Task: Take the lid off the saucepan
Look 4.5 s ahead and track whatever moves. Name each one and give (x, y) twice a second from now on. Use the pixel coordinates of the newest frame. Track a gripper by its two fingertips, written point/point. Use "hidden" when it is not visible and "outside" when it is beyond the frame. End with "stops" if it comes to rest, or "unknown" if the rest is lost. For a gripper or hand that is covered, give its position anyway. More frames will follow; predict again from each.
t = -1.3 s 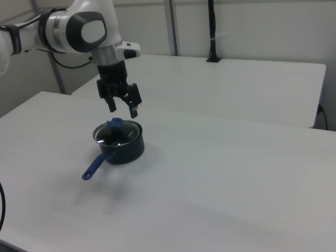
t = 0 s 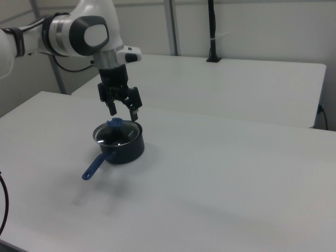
glass lid with blue knob: (117, 132) (117, 132) (117, 132) (117, 132) (117, 132) (116, 131) (135, 147) (159, 165) (173, 180) (174, 190)
gripper: (133, 119)/(114, 114) (126, 122)/(108, 116) (125, 122)/(110, 115) (123, 123)/(112, 119) (122, 126)/(107, 121) (120, 128)/(109, 125) (120, 116)/(108, 113) (161, 151)/(148, 148) (176, 183)/(163, 179) (185, 192)/(164, 185)

